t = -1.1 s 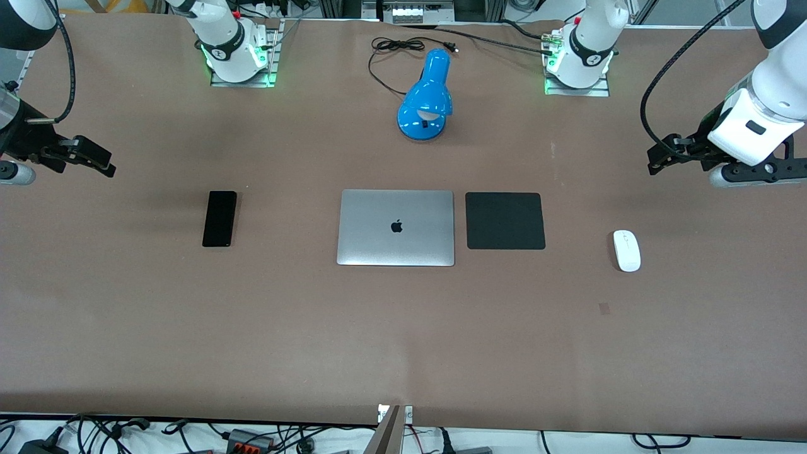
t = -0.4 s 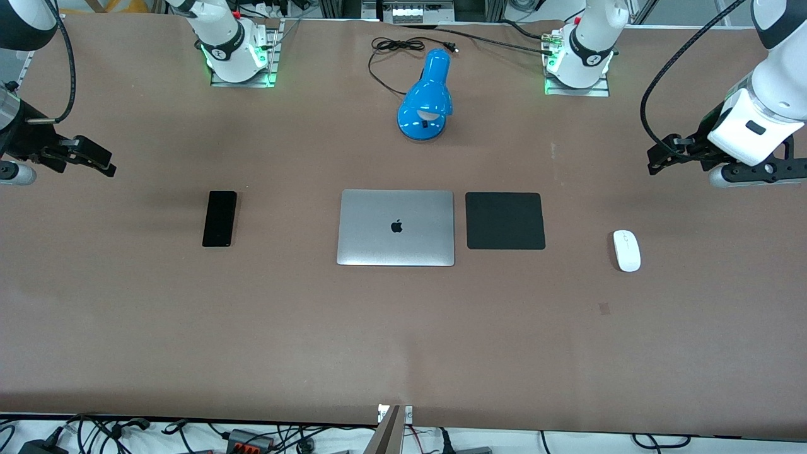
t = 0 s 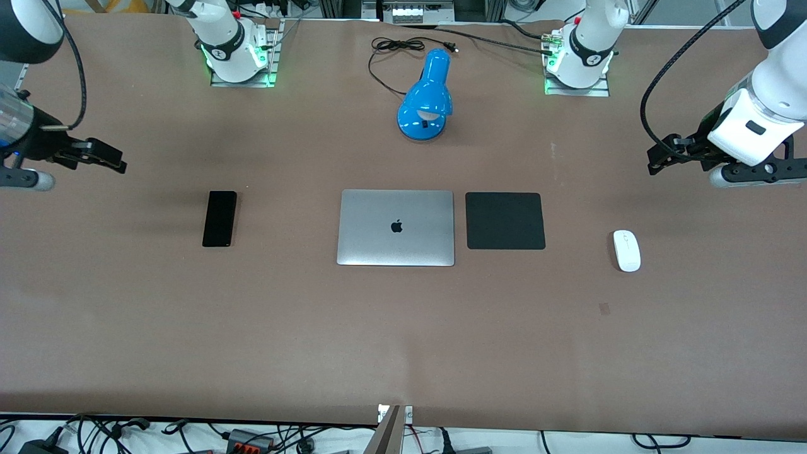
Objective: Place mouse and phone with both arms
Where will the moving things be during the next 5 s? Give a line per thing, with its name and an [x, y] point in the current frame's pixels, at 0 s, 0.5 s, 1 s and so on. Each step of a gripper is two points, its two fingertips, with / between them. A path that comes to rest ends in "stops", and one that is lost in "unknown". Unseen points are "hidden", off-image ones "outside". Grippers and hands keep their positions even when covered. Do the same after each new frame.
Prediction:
white computer mouse: [627, 250] [627, 250] [627, 250] [627, 250] [627, 250] [627, 250] [627, 250] [627, 250] [590, 236] [527, 225] [513, 224]
robot's left gripper: [651, 171]/[699, 167] [647, 164]/[695, 160] [642, 159]/[688, 155] [657, 212]/[699, 213] [634, 241]/[671, 241] [619, 252]/[652, 253] [609, 254]/[638, 255] [614, 256]/[635, 256] [576, 242]/[600, 243] [511, 232]/[533, 233] [502, 228]/[522, 228]
robot's right gripper: [78, 165]/[122, 169] [120, 170]/[158, 173] [177, 213]/[211, 217] [190, 217]/[222, 220] [194, 215]/[226, 218] [197, 213]/[229, 217] [199, 213]/[230, 217] [201, 213]/[231, 217] [203, 212]/[233, 216] [204, 212]/[234, 216] [210, 212]/[235, 216]

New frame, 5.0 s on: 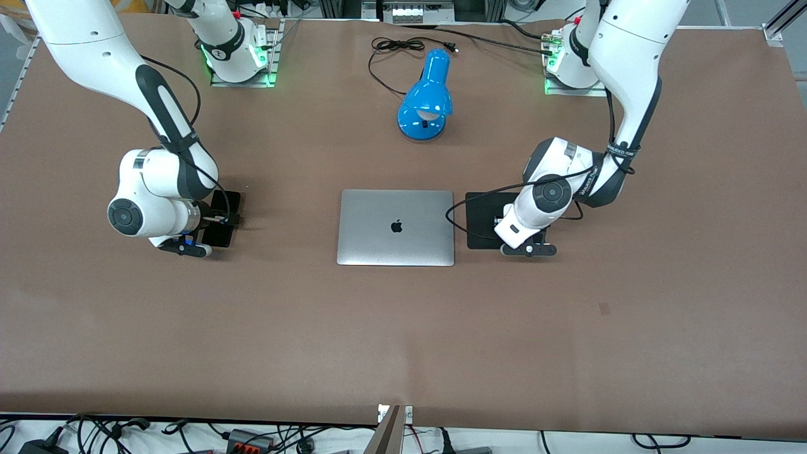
black phone: [222, 218] [234, 218] [278, 218] [290, 221] stops
robot's left gripper: [502, 228]/[523, 228] [498, 229]/[524, 230] [509, 245]/[545, 245] [590, 201]/[637, 207] [610, 179]/[659, 188] [639, 211]/[693, 216] [644, 199]/[693, 200] [642, 174]/[690, 176] stops
robot's right gripper: [210, 212]/[235, 216] [223, 212]/[248, 216] [266, 212]/[291, 215] [279, 214]/[304, 218] [283, 217]/[311, 220] [271, 231]/[302, 235] [163, 202]/[199, 210] [100, 175]/[141, 180] [91, 171]/[133, 175] [76, 151]/[120, 156] [72, 141]/[116, 145]

